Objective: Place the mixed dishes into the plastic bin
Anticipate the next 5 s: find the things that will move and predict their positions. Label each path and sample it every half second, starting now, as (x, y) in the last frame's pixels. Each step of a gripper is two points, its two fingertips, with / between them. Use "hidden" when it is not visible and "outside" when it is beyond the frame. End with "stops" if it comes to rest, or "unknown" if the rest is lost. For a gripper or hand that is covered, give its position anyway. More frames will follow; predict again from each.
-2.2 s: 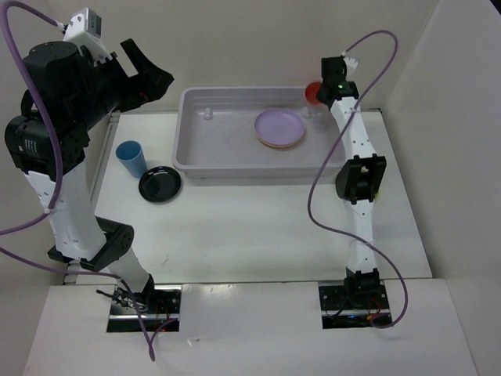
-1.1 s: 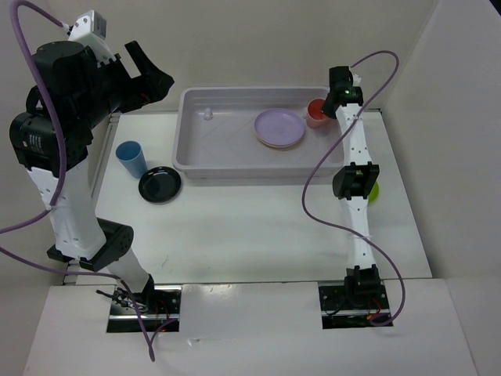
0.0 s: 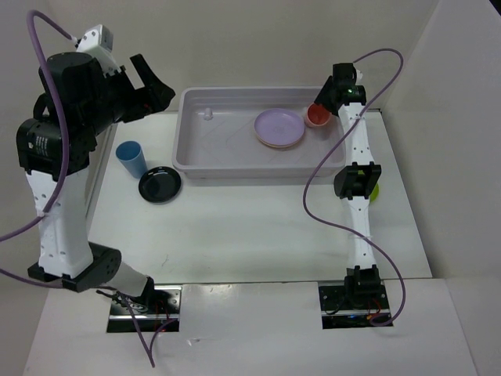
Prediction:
salmon pink cup: (317, 115) (316, 133) (321, 135) stops
blue cup: (132, 158) (132, 158) (132, 158) (132, 158) (132, 158) (132, 158) (130, 159) (127, 134) (124, 104) (153, 94) (206, 103)
robot's left gripper: (141, 100)/(171, 91) (130, 97)/(160, 87) (127, 129)/(156, 118) (105, 157)/(132, 142) (104, 166)/(123, 149) (105, 170)/(120, 153) (110, 163)/(117, 156) (115, 159)/(116, 158) (109, 141)/(109, 141) (156, 75)/(156, 75) (192, 104)/(192, 104)
robot's right gripper: (318, 105)/(332, 112) (313, 95)/(328, 105) (322, 68)/(341, 78) (349, 30)/(376, 39) (381, 46)/(410, 54) (403, 47)/(434, 59) (482, 67)/outside (492, 70)/outside outside outside outside

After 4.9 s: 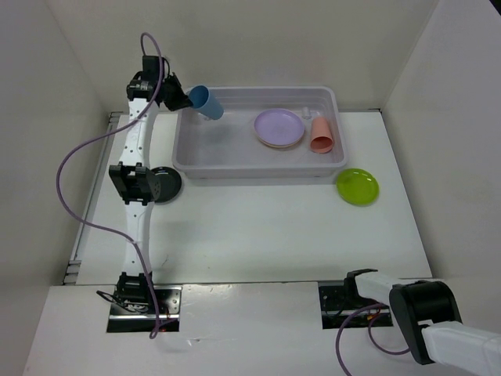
blue cup: (206, 103) (207, 107) (204, 116) (207, 114) stops
lime green plate: (357, 186) (357, 186) (357, 186) (357, 186) (357, 186) (357, 186) (357, 186) (357, 186) (357, 186) (355, 185) (360, 176)
robot's left gripper: (190, 104)/(190, 104) (194, 112)/(194, 112) (192, 118)/(194, 117) (186, 116)/(198, 108) (180, 100)/(195, 90) (137, 60)/(159, 49) (131, 70)/(154, 59) (124, 64)/(147, 54) (119, 64)/(142, 55) (121, 65)/(144, 56) (123, 65)/(146, 57)
robot's right gripper: outside outside (437, 107)/(468, 123) (362, 136)/(386, 156) (355, 162)/(373, 183) (372, 185)/(376, 208) (379, 197)/(379, 219) (364, 191)/(366, 212) (364, 192)/(365, 203) (364, 200)/(364, 200) (376, 196)/(376, 196)

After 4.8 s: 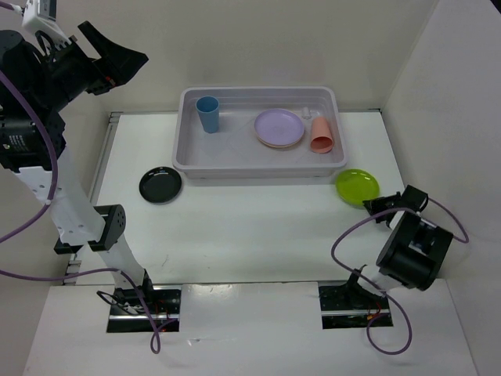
lime green plate: (357, 187) (364, 159) (304, 139) (255, 137) (239, 143) (232, 146) stops
black plate: (160, 184) (160, 184) (160, 184) (160, 184) (160, 184) (160, 184) (162, 180) (163, 177) (163, 177) (159, 177) (146, 175)
robot's left gripper: (122, 65)/(145, 56) (125, 66)/(147, 57) (114, 73)/(139, 63) (70, 140)/(102, 132) (139, 204)/(157, 187) (139, 211)/(159, 194) (149, 209)/(158, 200) (147, 204)/(153, 196) (145, 205)/(155, 190) (151, 191)/(156, 183) (154, 186)/(154, 186)
robot's right gripper: (366, 202)/(366, 202) (389, 184)/(389, 184) (310, 145)/(310, 145) (268, 146)/(268, 146) (254, 148)/(254, 148) (242, 151)/(250, 154) (239, 141)/(254, 146) (240, 90)/(258, 95) (241, 90)/(259, 96) (248, 87)/(267, 93) (260, 73)/(279, 80)

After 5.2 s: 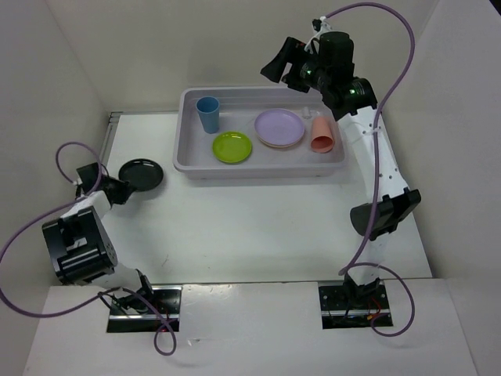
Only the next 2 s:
black plate: (141, 175) (142, 112) (217, 136) (229, 141) (231, 145)
robot's left gripper: (133, 188)/(133, 188) (130, 127)/(130, 127) (203, 143)/(203, 143) (217, 146)/(217, 146) (207, 151)/(220, 141)
robot's right gripper: (262, 71)/(282, 78) (289, 79)/(308, 87) (294, 96)/(313, 103) (296, 98)/(315, 104) (299, 100)/(322, 108)

